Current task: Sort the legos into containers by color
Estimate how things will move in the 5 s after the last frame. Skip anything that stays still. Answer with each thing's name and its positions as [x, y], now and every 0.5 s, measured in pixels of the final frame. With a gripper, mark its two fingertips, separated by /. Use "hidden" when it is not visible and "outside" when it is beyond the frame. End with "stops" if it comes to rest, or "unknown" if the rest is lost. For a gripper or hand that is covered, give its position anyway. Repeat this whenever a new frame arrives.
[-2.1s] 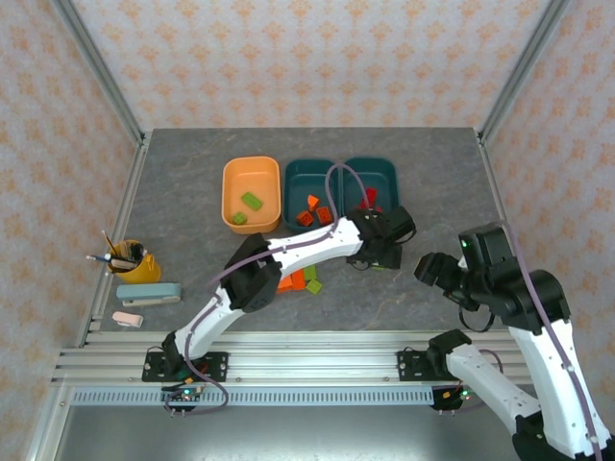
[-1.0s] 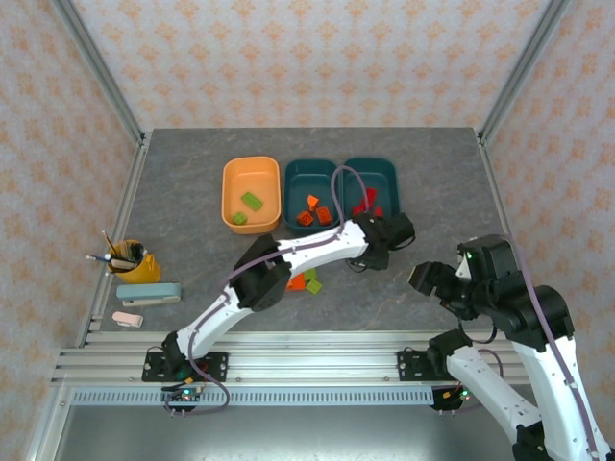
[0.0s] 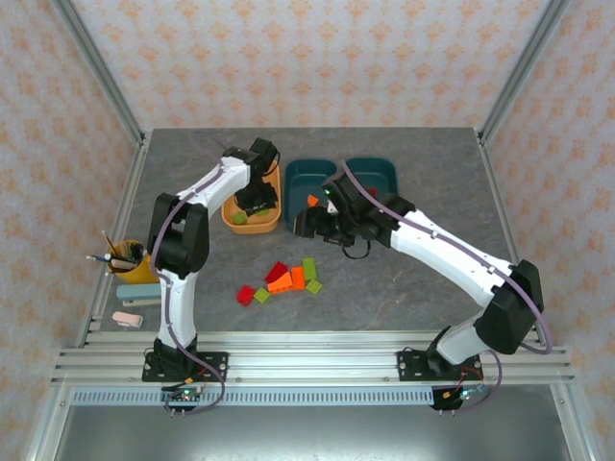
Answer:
square red lego: [245, 295] [245, 295] [245, 295] hidden hidden hidden hidden [359, 182] [357, 184] stops
robot's left gripper: [257, 213]/[267, 210] [251, 213]/[270, 208] [215, 196]/[241, 185] [157, 260]/[183, 237] [145, 272]/[172, 248] [149, 272]/[175, 249] [203, 243]/[230, 227] [251, 227]/[279, 216] [250, 228]/[279, 217] [225, 267]/[253, 254] [236, 292]/[255, 274]
robot's right gripper: [300, 229]/[323, 235] [296, 227]/[319, 232] [262, 264]/[286, 255] [239, 301]/[258, 280] [240, 305]/[254, 288] [243, 294]/[252, 284] [330, 181]/[343, 182] [354, 179]/[365, 183] [349, 180]/[367, 189] [329, 177]/[351, 181] [303, 283]/[323, 275]

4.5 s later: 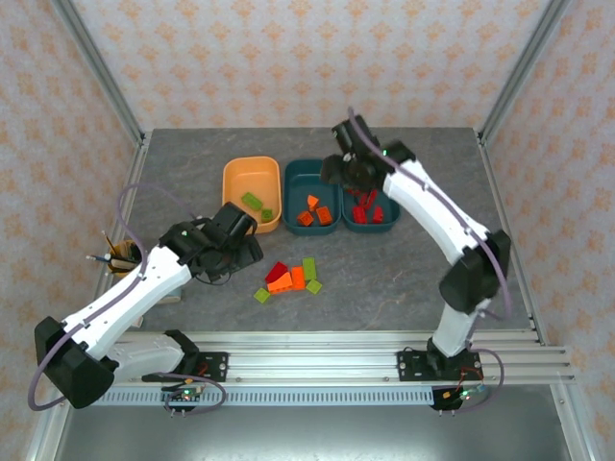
small green lego: [261, 295] [261, 295] [261, 295] [263, 296] [257, 282] [239, 221] [249, 211] [259, 202] [265, 196] stops
robot's left gripper: [225, 266]/[253, 253] [235, 292]/[254, 274] [248, 299]/[263, 282] [254, 302]/[267, 288] [252, 299]/[260, 290] [230, 212]/[238, 204] [257, 189]/[265, 183] [251, 199]/[268, 189] [207, 216]/[230, 201] [189, 268]/[212, 251] [179, 278]/[201, 259]
robot's right gripper: [330, 175]/[352, 180] [303, 283]/[323, 275] [304, 278]/[325, 270] [307, 277]/[328, 270] [308, 275]/[329, 268] [316, 206]/[340, 211] [315, 188]/[338, 198] [310, 217]/[337, 220] [275, 286]/[299, 273] [271, 294]/[298, 278] [271, 293]/[294, 279]

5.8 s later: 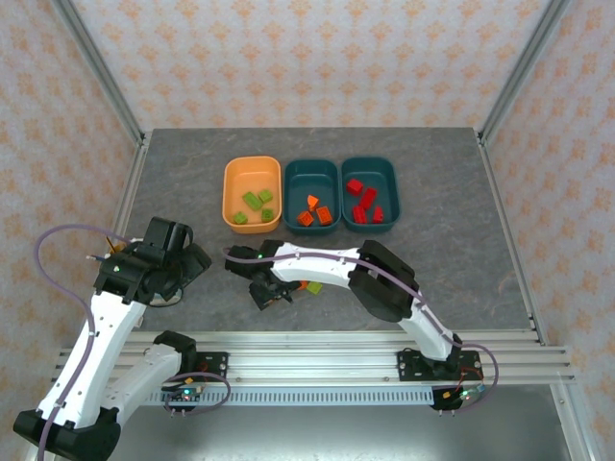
robot's left gripper: [177, 281]/[200, 261] [179, 281]/[202, 262] [212, 249]/[235, 233] [225, 232]/[249, 217] [226, 242]/[251, 229] [260, 266]/[284, 254] [297, 294]/[317, 278] [309, 297]/[321, 285] [311, 285]/[320, 279] [262, 205]/[271, 198] [248, 175]/[257, 171]
robot's right gripper: [268, 300]/[288, 287] [269, 281]/[288, 271] [298, 192]/[318, 191] [301, 187]/[322, 189] [298, 163]/[323, 165] [336, 239]/[361, 238] [354, 275]/[379, 275] [362, 277]/[388, 278] [363, 277]/[388, 278] [329, 254]/[354, 256] [282, 220]/[307, 223]

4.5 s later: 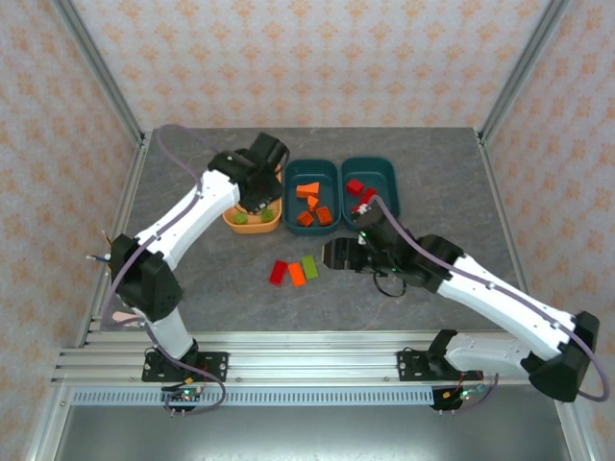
robot's left gripper: [261, 204]/[271, 197] [249, 175]/[257, 171] [247, 187]/[262, 181] [216, 168]/[239, 156] [177, 245]/[204, 227] [167, 299]/[196, 279] [177, 306]/[205, 287] [208, 273]/[231, 254] [260, 221]/[285, 206] [279, 199]/[304, 185] [277, 206]/[303, 194]
robot's right gripper: [328, 254]/[353, 255] [281, 220]/[306, 223] [281, 217]/[306, 219] [263, 256]/[286, 255] [265, 274]/[287, 279] [267, 279]/[286, 284] [269, 274]/[278, 275] [299, 219]/[309, 220] [357, 181]/[365, 184] [365, 179]/[373, 182] [363, 168]/[379, 175]

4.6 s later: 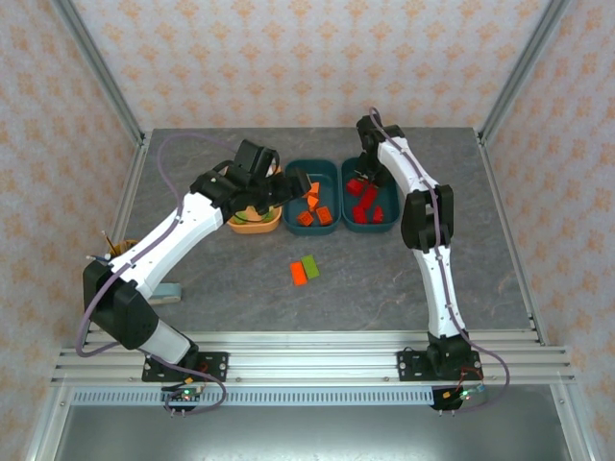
long orange lego: [298, 274] [298, 274] [298, 274] [298, 274] [298, 274] [298, 274] hidden hidden [284, 274] [296, 251] [315, 213]
robot's left gripper: [279, 199]/[305, 186] [273, 212]/[300, 200] [271, 258]/[298, 251] [285, 287]/[312, 285] [295, 258]/[320, 256] [288, 276]/[313, 274] [286, 283]/[308, 282] [283, 277]/[298, 277] [284, 274]/[295, 273] [279, 255]/[289, 255] [314, 199]/[323, 197]
robot's right gripper: [364, 180]/[375, 184] [363, 159]/[380, 167] [350, 218]/[371, 221] [352, 271]/[372, 272] [356, 267]/[377, 269] [356, 266]/[377, 268] [355, 267]/[376, 269] [354, 267]/[375, 269] [348, 265]/[369, 267] [354, 251]/[374, 256] [358, 201]/[373, 214]

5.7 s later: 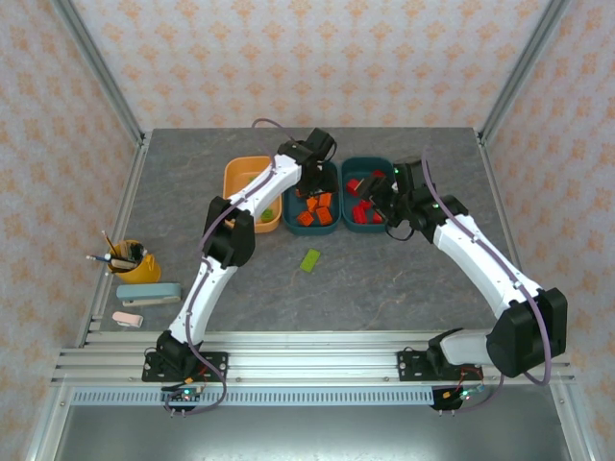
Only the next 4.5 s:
long green lego: [309, 260] [309, 260] [309, 260] [309, 260] [308, 256] [298, 223] [276, 192] [271, 183] stops
robot's left gripper: [313, 195]/[331, 191] [295, 221]/[319, 221] [297, 255]/[320, 261] [305, 261]/[318, 265] [306, 260]/[315, 264] [283, 217]/[293, 217] [261, 187]/[270, 183] [264, 180]/[272, 175] [262, 182]/[276, 173] [240, 178]/[259, 165]
robot's right gripper: [361, 191]/[375, 205] [368, 219]/[387, 230] [366, 249]/[383, 262] [365, 246]/[383, 260] [365, 247]/[382, 261] [352, 241]/[371, 251] [310, 199]/[330, 207] [303, 189]/[323, 198] [307, 180]/[327, 190] [319, 167]/[342, 173]

